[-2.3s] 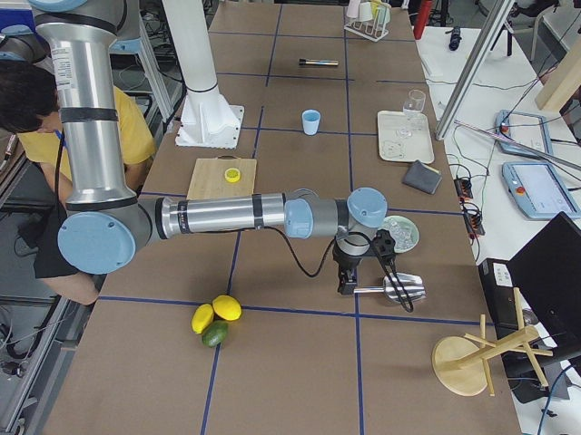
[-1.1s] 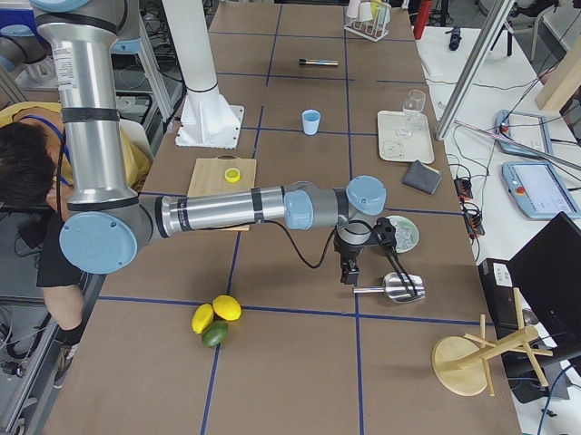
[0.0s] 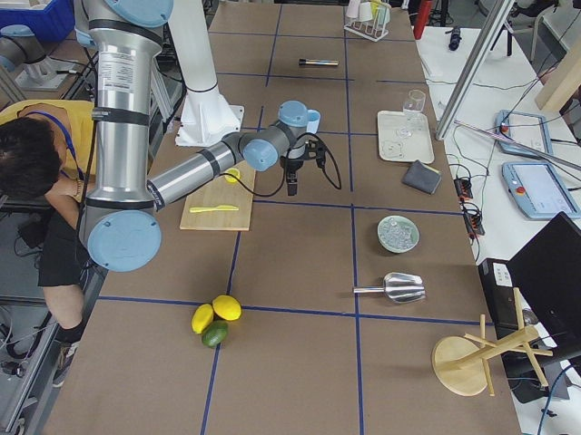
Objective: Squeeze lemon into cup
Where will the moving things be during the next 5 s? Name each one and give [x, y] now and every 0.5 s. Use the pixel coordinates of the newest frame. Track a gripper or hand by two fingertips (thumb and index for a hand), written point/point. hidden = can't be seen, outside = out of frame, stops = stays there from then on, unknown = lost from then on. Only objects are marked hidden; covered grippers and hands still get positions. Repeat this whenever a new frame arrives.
yellow lemon slice: [232, 174] [232, 174] [232, 174] [233, 174] [235, 175] [235, 173] [236, 169] [241, 165] [275, 142] [296, 127] [305, 120]
hand on the left: outside outside [96, 244]/[98, 249] [95, 245]/[95, 251] [92, 249]/[88, 256] [89, 252]/[86, 260] [96, 248]/[98, 255] [96, 248]/[97, 255] [91, 245]/[90, 253] stops
hand on the right: [58, 176]/[47, 184] [58, 176]/[46, 184] [58, 177]/[46, 184] [59, 178]/[47, 185] [61, 181]/[49, 187] [60, 180]/[48, 186] [55, 174]/[42, 180] [57, 179]/[44, 184] [74, 216]/[65, 222] [85, 242]/[80, 250] [90, 256]/[90, 266]
robot's right gripper: [287, 172]/[289, 192] [254, 153]/[252, 171] [235, 158]/[231, 175] [234, 166]/[229, 182] [235, 167]/[230, 182] [234, 170]/[231, 180] [235, 166]/[232, 176] [246, 160]/[242, 170] [274, 142]/[270, 152] [306, 117]/[301, 127] [318, 108]/[314, 118]

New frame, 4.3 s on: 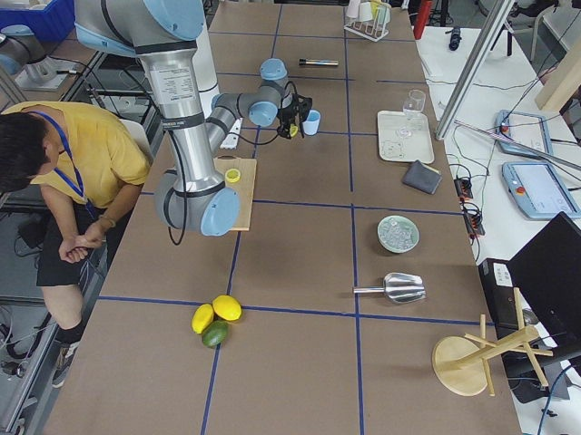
yellow lemon slice: [292, 130] [301, 123] [309, 116] hidden hidden hidden hidden hidden hidden hidden hidden
hand on the left: [88, 244]/[86, 253] [91, 247]/[88, 255] [93, 250]/[90, 258] [96, 237]/[95, 245] [99, 211]/[102, 217] [102, 184]/[109, 189] [102, 183]/[110, 189] [101, 190]/[110, 196] [101, 196]/[110, 204] [102, 203]/[109, 211] [104, 206]/[111, 217]
hand on the right: [83, 236]/[75, 242] [88, 249]/[85, 258] [93, 263]/[95, 274] [94, 272]/[98, 284] [92, 276]/[96, 288] [90, 281]/[93, 292] [93, 277]/[95, 288] [96, 271]/[98, 282] [99, 267]/[101, 278] stops
robot's left gripper: outside outside outside outside outside outside outside [333, 26]/[332, 32] [330, 50]/[329, 58] [328, 57]/[327, 64] [328, 59]/[327, 64]
robot's right gripper: [292, 127]/[288, 138] [315, 110]/[310, 120] [318, 109]/[313, 119] [313, 109]/[308, 119] [312, 108]/[306, 119] [312, 107]/[305, 120] [319, 111]/[311, 128] [326, 149]/[323, 168] [325, 168]/[324, 188] stops

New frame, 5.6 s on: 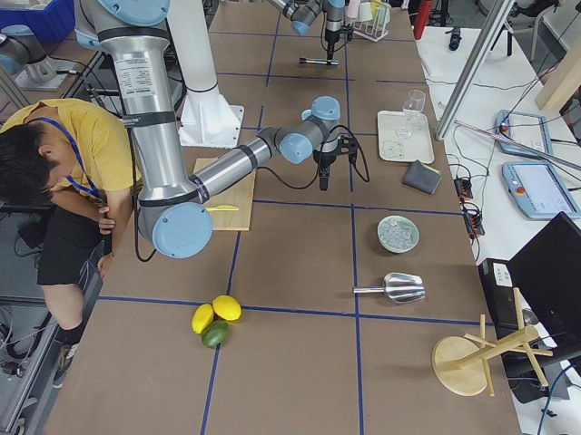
metal muddler with black tip: [319, 62] [326, 59] [333, 57] [334, 60] [333, 65] [329, 77] [324, 88] [323, 95] [321, 102] [321, 100] [322, 90]
hand on the left: [107, 209]/[114, 222] [108, 225]/[111, 235] [109, 241]/[107, 248] [107, 246]/[104, 253] [105, 248]/[102, 256] [105, 248]/[104, 257] [105, 249]/[106, 257] [109, 240]/[112, 248] [113, 231]/[118, 237] [100, 204]/[100, 208] [67, 160]/[55, 157]
robot's left gripper: [328, 60]/[327, 63] [335, 54]/[334, 56] [346, 51]/[344, 53] [348, 51]/[344, 53] [344, 56]/[340, 58] [337, 72]/[334, 74] [333, 78]/[330, 81] [333, 85]/[330, 87] [331, 91]/[328, 93] [330, 93]/[327, 96] [330, 86]/[327, 88]

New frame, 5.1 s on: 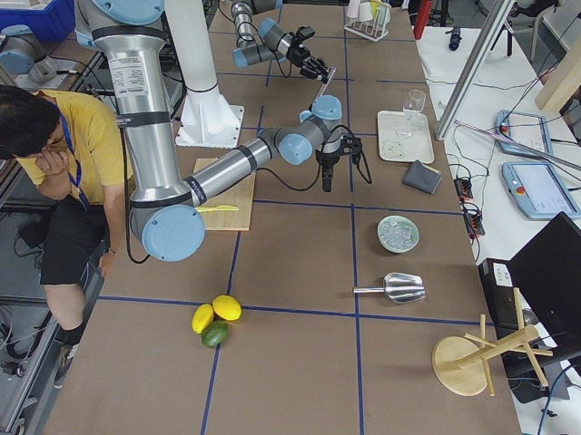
metal muddler with black tip: [322, 89] [333, 78] [341, 69] [332, 57] [324, 46] [319, 50] [315, 57] stops
hand on the left: [62, 152]/[47, 149] [68, 152]/[52, 150] [72, 156]/[56, 155] [80, 202]/[66, 207] [87, 247]/[76, 258] [95, 254]/[88, 265] [104, 256]/[100, 266] outside outside outside outside
robot's left gripper: [331, 82]/[327, 84] [339, 62]/[335, 64] [353, 57]/[349, 60] [349, 41]/[346, 44] [336, 39]/[335, 42] [322, 52]/[322, 54] [322, 56]/[322, 59] [323, 56]/[323, 59] [322, 58]/[322, 61] [322, 57]/[322, 62] [331, 38]/[330, 46]
robot's right gripper: [328, 170]/[327, 190] [328, 170]/[327, 191] [328, 172]/[327, 192] [328, 173]/[327, 193] [327, 176]/[325, 196] [326, 177]/[324, 197] [325, 180]/[324, 201] [325, 180]/[324, 201] [325, 180]/[324, 201] [325, 179]/[324, 200] [326, 185]/[325, 206]

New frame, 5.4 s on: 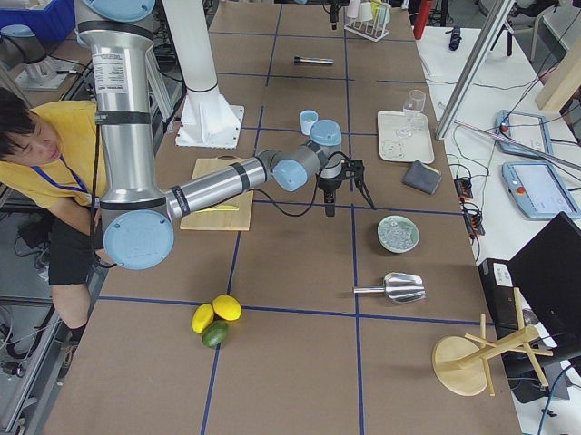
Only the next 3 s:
robot's left gripper: [335, 18]/[333, 25] outside outside outside stops
robot's right gripper: [331, 195]/[331, 217] [339, 224]/[342, 250] [342, 248]/[346, 276] [344, 249]/[348, 278] [340, 253]/[345, 282] stops

